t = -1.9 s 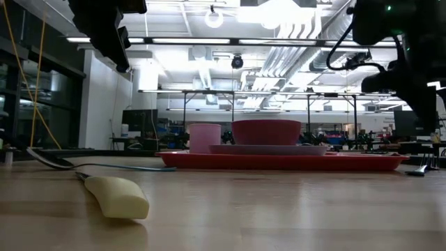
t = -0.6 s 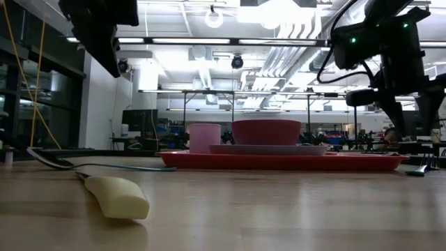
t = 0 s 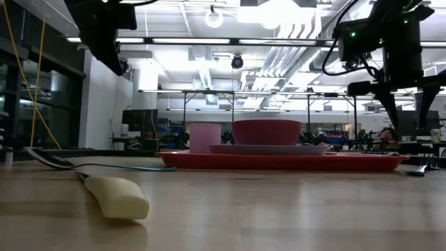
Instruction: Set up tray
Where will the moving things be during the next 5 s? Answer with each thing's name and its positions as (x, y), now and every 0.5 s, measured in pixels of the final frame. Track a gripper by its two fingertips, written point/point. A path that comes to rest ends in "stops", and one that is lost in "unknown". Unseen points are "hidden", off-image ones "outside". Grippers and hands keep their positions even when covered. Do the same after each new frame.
robot's left gripper: (122, 75)/(121, 72) (123, 78)/(122, 76) (124, 78)/(123, 76) (124, 76)/(123, 73) (124, 77)/(124, 74) (124, 75)/(123, 72) (124, 72)/(123, 68) (122, 69)/(121, 64) (126, 68)/(125, 63) stops
robot's right gripper: (402, 130)/(421, 129) (413, 130)/(433, 128) (418, 106)/(433, 101) (421, 121)/(430, 116) (423, 135)/(423, 131) (428, 136)/(422, 134) outside/(438, 125) outside/(438, 135) outside/(445, 140) (443, 147)/(442, 146) outside

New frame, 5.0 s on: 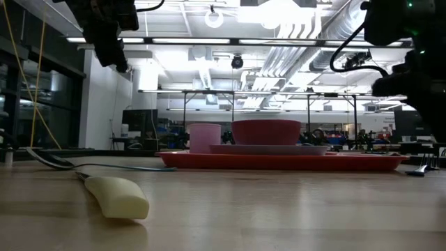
metal fork: (421, 167) (421, 167) (421, 167) (421, 167) (421, 167) (422, 167) (430, 167) (416, 145) (389, 141) (362, 137) (334, 133)
robot's left gripper: (126, 68)/(125, 63) (129, 69)/(127, 65) (138, 71)/(138, 69) (138, 73)/(138, 71) stops
robot's right gripper: outside (423, 144)/outside (423, 149)/outside (432, 163)/outside (426, 173)/outside (433, 172)/(437, 172) (437, 169)/(437, 168) (423, 148)/(423, 148) (374, 128)/(374, 128) (340, 133)/(340, 133) (335, 133)/(335, 133)

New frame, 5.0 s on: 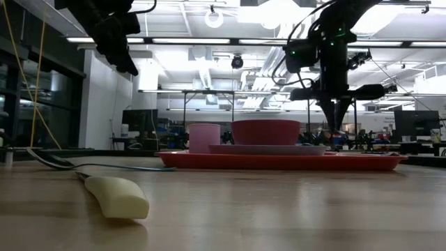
metal fork: (334, 133) (336, 140) (338, 147) (339, 151) (339, 152) stops
red bowl: (266, 133) (266, 133) (266, 133) (266, 133) (266, 132) (266, 130) (266, 130) (262, 131) (256, 133) stops
robot's right gripper: (335, 133)/(335, 133) (336, 149)/(336, 149) (337, 153)/(337, 153) (337, 153)/(337, 153) (342, 159)/(342, 159) (342, 160)/(342, 160) (339, 160)/(343, 160) (330, 146)/(338, 146) (303, 100)/(309, 103) (271, 80)/(274, 83) (237, 75)/(239, 77)

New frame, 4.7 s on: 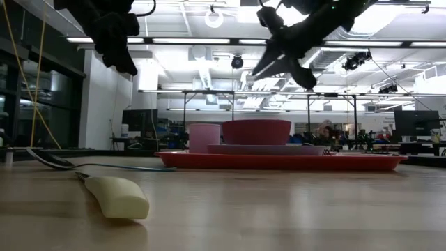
robot's left gripper: (136, 74)/(136, 72) (134, 68)/(133, 64) (132, 51)/(133, 44) (129, 45)/(128, 37) (163, 39)/(163, 31) (178, 62)/(180, 54) stops
robot's right gripper: (251, 75)/(252, 77) (237, 71)/(238, 74) (237, 61)/(238, 64) (237, 61)/(238, 64) (258, 99)/(259, 100) (278, 115)/(279, 116) (287, 113)/(288, 113) (278, 107)/(278, 108) (280, 122)/(281, 122) (287, 125)/(287, 125) (285, 122)/(286, 122)

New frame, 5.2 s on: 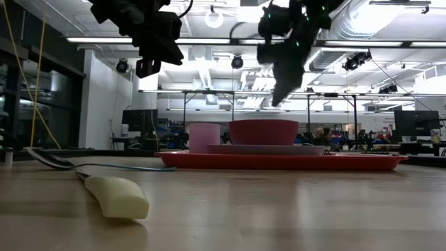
robot's left gripper: (181, 64)/(183, 56) (151, 62)/(151, 53) (119, 49)/(119, 40) (85, 27)/(84, 16) (46, 28)/(45, 18) (31, 18)/(30, 7) (48, 20)/(48, 12) (61, 6)/outside outside (51, 11)/outside (44, 24)/(35, 11)
robot's right gripper: (273, 105)/(273, 106) (248, 44)/(248, 46) (226, 8)/(225, 11) outside (186, 6)/(185, 9) (170, 19)/(170, 21) (131, 51)/(132, 52) (128, 71)/(128, 73) (122, 74)/(123, 76) (120, 89)/(121, 91) (119, 102)/(120, 103)

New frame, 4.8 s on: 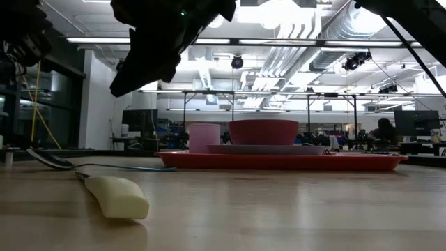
robot's left gripper: (47, 21)/(39, 9) (40, 15)/(30, 1) (20, 43)/(9, 30) (67, 91)/(64, 82) (86, 106)/(85, 96) (97, 111)/(98, 102) (45, 127)/(52, 119) (40, 117)/(48, 114) (36, 117)/(44, 113) (16, 123)/(34, 116) (18, 133)/(57, 123)
robot's right gripper: (115, 89)/(116, 90) (119, 103)/(121, 103) (134, 63)/(135, 64) (146, 27)/(147, 29) (168, 12)/(169, 13) (178, 10)/(178, 11) (181, 13)/(181, 13) (191, 21)/(190, 21) (195, 24)/(195, 25) (193, 25)/(193, 25) (192, 26)/(192, 26)

